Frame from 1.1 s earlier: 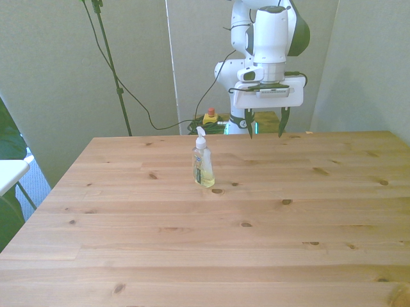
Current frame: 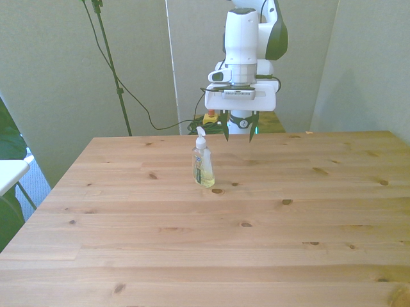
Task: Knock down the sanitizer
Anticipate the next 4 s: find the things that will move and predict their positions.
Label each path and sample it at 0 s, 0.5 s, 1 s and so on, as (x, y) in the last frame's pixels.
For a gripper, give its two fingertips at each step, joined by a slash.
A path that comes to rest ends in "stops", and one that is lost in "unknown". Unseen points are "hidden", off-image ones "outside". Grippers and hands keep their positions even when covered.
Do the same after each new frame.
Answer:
clear sanitizer pump bottle: (203, 162) (203, 162) (203, 162) (203, 182) (204, 201) (204, 205) stops
gripper: (228, 136)/(251, 137) (218, 143)/(235, 145) (215, 151)/(217, 151) (195, 154)/(195, 154) (178, 172)/(178, 172) (172, 180)/(172, 180) (176, 179)/(176, 179) (185, 170)/(193, 171) (200, 162)/(219, 164)

